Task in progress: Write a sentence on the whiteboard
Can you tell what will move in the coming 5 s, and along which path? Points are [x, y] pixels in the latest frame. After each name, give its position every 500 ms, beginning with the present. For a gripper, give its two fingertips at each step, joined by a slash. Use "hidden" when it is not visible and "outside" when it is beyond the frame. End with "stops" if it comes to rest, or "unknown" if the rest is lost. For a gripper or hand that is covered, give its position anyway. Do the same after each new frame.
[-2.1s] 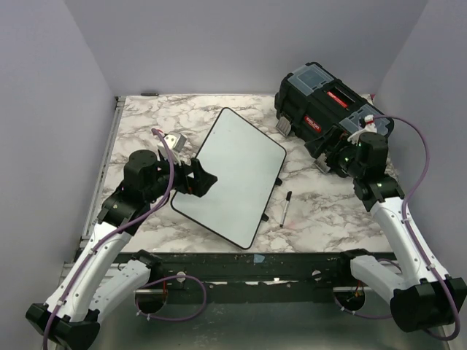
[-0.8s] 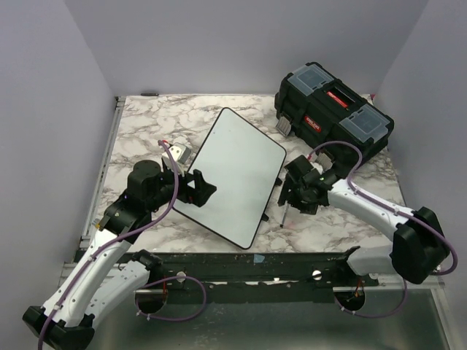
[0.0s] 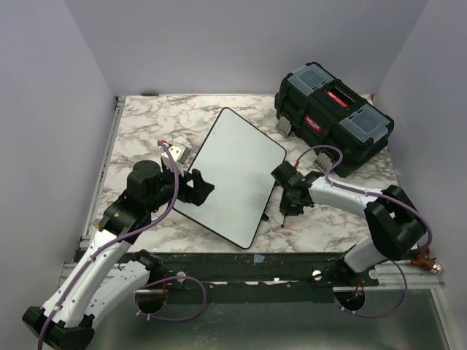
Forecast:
white marker pen: [285, 210] [286, 205] [287, 188] [273, 181] [267, 188] [264, 195] [263, 195] [263, 196] [263, 197] [263, 194] [262, 177]
black marker cap: hidden hidden [285, 170] [269, 162] [261, 171] [255, 180] [254, 181] [254, 182] [254, 183] [253, 181] [250, 174]
robot's left gripper: [196, 176]/[214, 185] [197, 176]/[215, 186] [212, 170]/[226, 179] [228, 171]/[237, 177] [244, 171]/[250, 176] [253, 176]/[258, 179] [255, 179]/[258, 181] [256, 180]/[257, 181] [257, 182]/[259, 183] [257, 182]/[258, 183] [250, 164]/[250, 165]
robot's right gripper: [284, 213]/[287, 214] [289, 210]/[289, 210] [286, 192]/[286, 192] [273, 185]/[273, 185] [269, 192]/[269, 192] [264, 198]/[264, 198] [263, 198]/[263, 198] [262, 199]/[262, 199] [263, 200]/[263, 200] [259, 202]/[270, 186] [270, 165]/[285, 157]

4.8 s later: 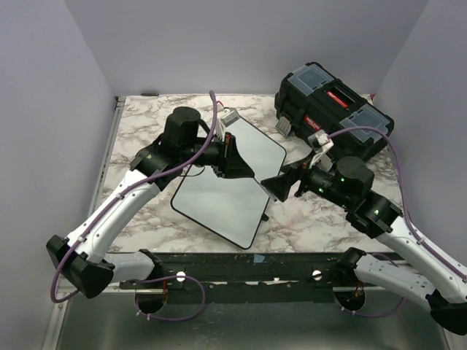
white marker pen: [262, 186] [261, 164] [264, 157] [266, 157] [266, 160] [265, 159] [264, 159] stops
robot's left gripper: [254, 172]/[254, 173] [244, 152]/[245, 153] [243, 144]/[243, 146] [245, 144]/[245, 145] [245, 147]/[245, 148] [244, 149]/[244, 150] [243, 148]/[243, 149] stops
robot's right gripper: [262, 180]/[279, 168] [272, 158]/[278, 148] [266, 168]/[264, 155] [262, 165]/[259, 155] [259, 164]/[257, 157] [256, 162]/[254, 156] [255, 162]/[254, 156] [256, 162]/[254, 155] [256, 162]/[253, 155] [252, 161]/[251, 155] [252, 160]/[251, 155]

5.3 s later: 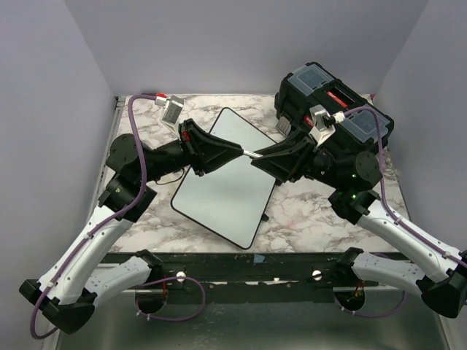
white marker pen: [260, 157] [260, 158] [259, 159] [259, 159] [260, 161] [262, 165] [267, 168] [285, 150] [308, 127] [342, 107] [340, 113]
robot's left gripper: [241, 146]/[241, 148] [239, 148]/[240, 149] [239, 149]/[239, 150] [238, 150]/[239, 151] [238, 151]/[238, 152] [242, 154]/[242, 155] [238, 151]/[238, 152] [225, 134]/[225, 135] [256, 149]/[257, 149] [296, 177]/[297, 177] [307, 188]/[308, 189]
robot's right gripper: [252, 160]/[251, 155] [251, 159]/[250, 155] [251, 158]/[250, 155] [251, 159]/[250, 156] [250, 159]/[250, 158] [255, 164]/[255, 163] [262, 165]/[261, 164] [277, 163]/[277, 162] [306, 121]/[306, 120] [338, 103]/[339, 103] [336, 109]/[337, 108]

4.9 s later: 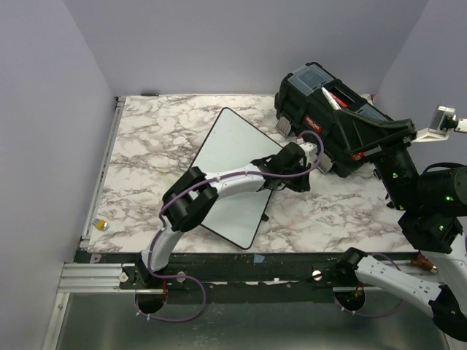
whiteboard: [231, 177] [231, 177] [231, 177] [231, 177] [231, 177] [231, 177] [231, 177] [232, 178] [234, 180] [241, 181] [251, 182]
white marker pen: [340, 112] [340, 114] [340, 114] [340, 114] [336, 114] [323, 117] [322, 118] [324, 119] [327, 120] [330, 121] [332, 121]
robot's left gripper: [307, 187]/[308, 187] [303, 190]/[304, 191] [301, 189]/[308, 191] [301, 172]/[312, 178] [246, 160]/[265, 168] [194, 134]/[214, 135] [203, 122]/[215, 120] [211, 126]/[217, 124] [227, 125]/[231, 124] [252, 128]/[256, 128] [272, 125]/[272, 125]
robot's right gripper: [336, 108]/[337, 108] [336, 110]/[336, 110] [335, 111]/[336, 111] [335, 111]/[336, 111] [331, 111]/[332, 110] [318, 112]/[319, 112] [317, 114]/[318, 114] [322, 114]/[323, 114] [322, 116]/[323, 116] [324, 116]/[325, 116] [327, 117]/[328, 117]

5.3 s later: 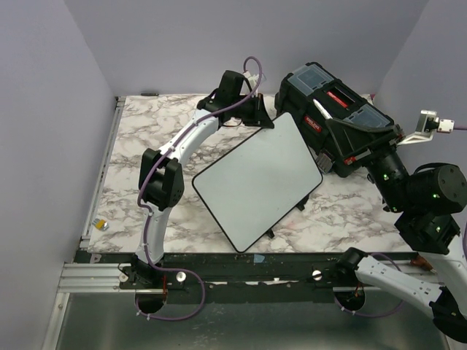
white marker pen: [333, 122] [333, 122] [333, 122] [326, 124] [318, 127] [304, 138] [288, 151] [288, 161] [285, 170] [282, 176] [280, 179]
robot's left gripper: [272, 125]/[273, 125] [269, 131]/[272, 131] [267, 130]/[276, 130] [254, 116]/[266, 117] [212, 134]/[225, 135] [201, 158]/[215, 161] [201, 157]/[215, 161] [202, 163]/[216, 167] [210, 170]/[220, 172] [218, 167]/[222, 168] [221, 164]/[223, 164]
robot's right gripper: [328, 118]/[329, 118] [329, 118]/[330, 118] [328, 118]/[329, 118] [325, 119]/[326, 119] [313, 124]/[313, 124] [295, 138]/[296, 138] [286, 150]/[287, 150] [284, 157]/[285, 157] [283, 170]/[284, 170] [281, 175]/[282, 175] [277, 180]/[278, 180]

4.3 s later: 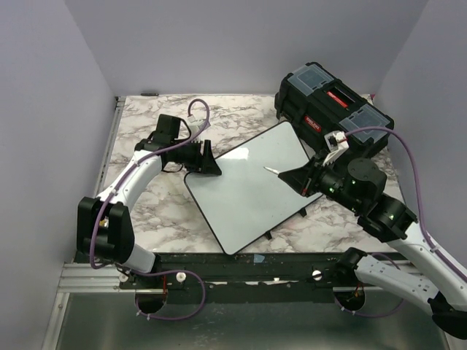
white marker pen: [283, 174] [281, 178] [279, 181] [266, 184] [251, 191] [236, 198] [231, 193] stops
robot's left gripper: [214, 170]/[221, 171] [220, 166]/[224, 167] [222, 165]/[223, 165] [226, 166]/[227, 166] stops
robot's right gripper: [280, 174]/[281, 173] [278, 179]/[279, 178] [276, 180]/[277, 180] [269, 182]/[270, 182] [239, 196]/[240, 195] [232, 196]/[233, 195] [225, 190]/[226, 189] [224, 190]/[225, 189] [227, 194]/[228, 193] [230, 196]/[231, 195] [226, 189]/[227, 189]

